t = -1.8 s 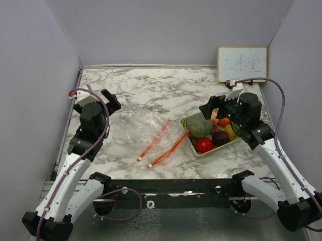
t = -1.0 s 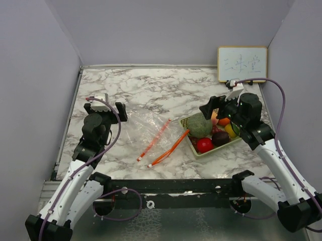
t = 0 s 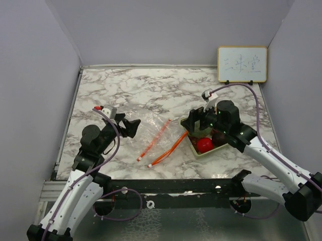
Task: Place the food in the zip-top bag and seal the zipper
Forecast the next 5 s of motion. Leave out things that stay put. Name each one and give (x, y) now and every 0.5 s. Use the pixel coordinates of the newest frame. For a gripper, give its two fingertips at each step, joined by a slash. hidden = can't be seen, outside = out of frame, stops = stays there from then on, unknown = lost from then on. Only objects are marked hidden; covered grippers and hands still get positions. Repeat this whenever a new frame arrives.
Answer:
clear zip-top bag with orange zipper: (153, 137) (153, 137) (153, 137) (153, 137) (153, 137) (153, 137) (151, 129) (151, 125) (153, 127) stops
robot's left gripper: (126, 113)/(140, 119) (141, 122)/(153, 128) (161, 135)/(174, 147) (156, 132)/(171, 142) (158, 136)/(173, 149) (160, 140)/(172, 152) (162, 142)/(163, 143) (162, 132)/(163, 132) (169, 136)/(169, 136) stops
robot's right gripper: (181, 122)/(196, 115) (181, 114)/(197, 109) (183, 117)/(198, 111) (185, 115)/(200, 109) (184, 116)/(200, 110) (184, 117)/(200, 111) (185, 117)/(201, 111) (180, 128)/(191, 117) (167, 132)/(176, 121) (170, 123)/(179, 117) (166, 119)/(174, 114)

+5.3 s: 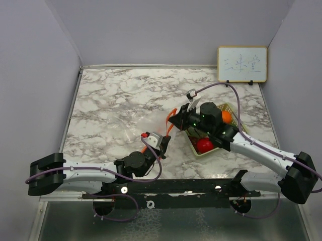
clear zip-top bag with orange zipper: (154, 130) (162, 132) (160, 133) (161, 134) (166, 131) (166, 130) (159, 125) (150, 122) (148, 122) (150, 126) (150, 126)
robot's left gripper: (170, 136)/(170, 136) (159, 128)/(171, 135) (170, 129)/(179, 134) (161, 130)/(168, 133) (157, 128)/(157, 128) (150, 121)/(150, 121) (140, 119)/(141, 119) (137, 116)/(138, 116) (136, 116)/(137, 116) (141, 122)/(141, 122) (140, 122)/(140, 123)
robot's right gripper: (169, 118)/(169, 118) (175, 119)/(176, 118) (171, 122)/(172, 122) (175, 122)/(176, 121) (181, 123)/(182, 123) (188, 119)/(189, 119) (178, 123)/(187, 118) (178, 125)/(192, 115) (194, 124)/(213, 122) (192, 126)/(212, 125) (209, 125)/(228, 129)

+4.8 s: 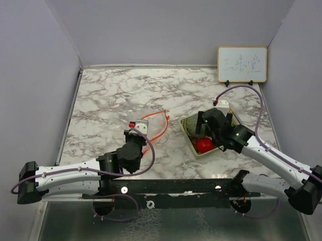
clear zip-top bag with orange zipper: (149, 126) (151, 127) (153, 129) (153, 129) (152, 130) (152, 130) (152, 130) (155, 130) (157, 129) (154, 128) (154, 129)
light green plastic basket: (212, 130) (212, 130) (212, 130) (209, 127) stops
dark purple round fruit: hidden hidden (219, 138) (217, 133) (215, 129) (215, 131) (214, 133) (205, 119) (177, 126) (168, 122) (169, 119)
red apple: (204, 145) (204, 145) (204, 145) (202, 141) (200, 137) stops
peach: hidden hidden (212, 118) (209, 115) (206, 112) (207, 112) (208, 113) hidden hidden (208, 113) (208, 113)
green netted melon: (200, 125) (200, 125) (200, 125) (197, 121) (194, 117) (194, 117) (194, 117) (194, 117) (194, 117) hidden hidden
bunch of red grapes: (207, 135) (207, 135) (207, 135) (205, 132) stops
robot's left gripper: (138, 122)/(139, 122) (142, 124)/(142, 124) (142, 124)/(142, 124) (140, 124)/(140, 124) (142, 125)/(142, 125) (141, 126)/(142, 126) (141, 126)/(142, 126) (144, 126)/(144, 126) (151, 125)/(151, 125) (154, 123)/(154, 123) (158, 127)/(158, 127)
robot's right gripper: (199, 125)/(218, 127) (211, 130)/(231, 135) (214, 135)/(232, 141) (221, 135)/(225, 136) (215, 128)/(230, 133) (206, 126)/(224, 128) (208, 130)/(219, 131) (203, 110)/(215, 112) (162, 128)/(170, 123) (165, 119)/(176, 117) (160, 117)/(172, 116)

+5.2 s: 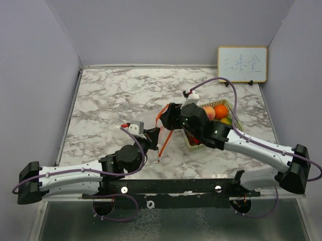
dark purple round fruit: (169, 119) (169, 119) (165, 122) (152, 126) (148, 127) stops
red apple: (200, 138) (200, 138) hidden (200, 138) (200, 138) (200, 138) (199, 138) (201, 126) (177, 128) (159, 134) (152, 143)
robot's left gripper: (158, 127)/(159, 127) (159, 129)/(160, 129) (160, 129)/(161, 129) (154, 130)/(155, 130) (152, 131)/(152, 131) (150, 131)/(151, 131) (150, 131)/(151, 131) (151, 132)/(151, 131) (152, 132)/(152, 132) (150, 130)/(150, 130) (150, 130)/(150, 130)
robot's right gripper: (161, 116)/(173, 115) (163, 115)/(176, 116) (157, 118)/(176, 118) (174, 114)/(193, 115) (198, 130)/(217, 134) (194, 130)/(211, 133) (191, 132)/(206, 134) (195, 118)/(208, 120) (158, 124)/(167, 120) (154, 122)/(168, 118) (193, 108)/(212, 112)

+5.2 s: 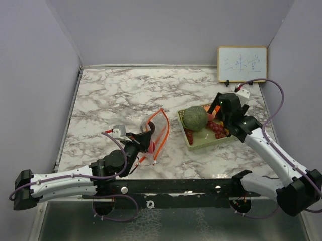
clear zip-top bag with orange zipper: (154, 136) (154, 136) (154, 136) (154, 136) (154, 136) (155, 136) (155, 136) (154, 136) (147, 135) (141, 135) (142, 134)
light green plastic basket: (209, 125) (205, 123) (201, 122) (200, 121) (205, 127) stops
dark purple round fruit: (148, 128) (148, 128) (148, 129) (148, 129) (148, 129) (149, 129) (149, 130) (148, 130) (141, 132) (137, 133) (138, 133)
red apple: (149, 147) (149, 148) (149, 148) (149, 148) (149, 148) (149, 148) (149, 148) (148, 148) (142, 150) (138, 150) (139, 150)
peach: (209, 114) (205, 113) (201, 112) (201, 111) (207, 116) (206, 112) (189, 113) (171, 113) hidden hidden (185, 86)
green netted melon: (195, 118) (191, 116) (186, 115) (186, 115) (190, 120) (195, 121) (198, 121) stops
yellow-green mango: (227, 124) (223, 123) (220, 122) hidden (225, 130) (225, 130) (225, 130) hidden (225, 130) (225, 130) hidden
bunch of red grapes: (205, 131) (202, 130) (199, 128) (198, 127) (201, 132) stops
robot's left gripper: (151, 130)/(151, 130) (150, 130)/(150, 130) (150, 130)/(150, 130) (149, 130)/(150, 130) (149, 130)/(150, 130) (150, 131)/(151, 131) (152, 132)/(152, 132) (152, 130)/(152, 130) (136, 127)/(136, 126) stops
robot's right gripper: (212, 107)/(230, 115) (207, 111)/(224, 118) (199, 107)/(213, 113) (198, 107)/(205, 110) (207, 113)/(215, 116) (212, 108)/(220, 110) (198, 107)/(202, 106) (175, 119)/(182, 117) (166, 107)/(183, 104) (169, 91)/(186, 90) (178, 84)/(193, 83)

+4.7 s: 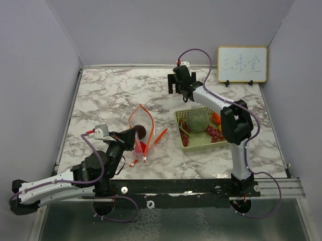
clear zip-top bag with orange zipper: (141, 134) (143, 135) (144, 135) (144, 135) (144, 135) (144, 137) (147, 137) (159, 134) (158, 141) stops
clear zip-top bag with orange zipper: (133, 135) (133, 135) (133, 135) (133, 135) (133, 135) (132, 135) (131, 135) (130, 136) (128, 137) stops
dark purple round fruit: (139, 132) (137, 134) (138, 134) (138, 134) (138, 134) hidden hidden (153, 129) hidden (160, 134) (155, 134)
red apple: (139, 148) (139, 152) (139, 151) (139, 151) (139, 151) (139, 152) (141, 151) (151, 148) (147, 155) (153, 151) (149, 153)
peach: hidden (185, 86) (185, 89) (170, 96) (147, 133) (146, 136) (149, 139) (161, 137) (159, 144) (164, 144) (160, 144)
robot's left gripper: (135, 128)/(135, 128) (138, 128)/(138, 128) (138, 129)/(138, 129) (137, 130)/(137, 130) (138, 130)/(138, 130) (139, 131)/(139, 131) (140, 130)/(140, 130) (157, 125)/(157, 125) (157, 130)/(157, 130) (155, 131)/(156, 131) (154, 134)/(154, 134)
robot's right gripper: (173, 89)/(189, 87) (179, 83)/(195, 82) (180, 85)/(191, 85) (171, 88)/(181, 85) (142, 133)/(146, 126) (137, 128)/(151, 123) (160, 117)/(178, 114) (215, 126)/(234, 132) (217, 123)/(235, 129) (219, 126)/(229, 129) (211, 105)/(223, 108)

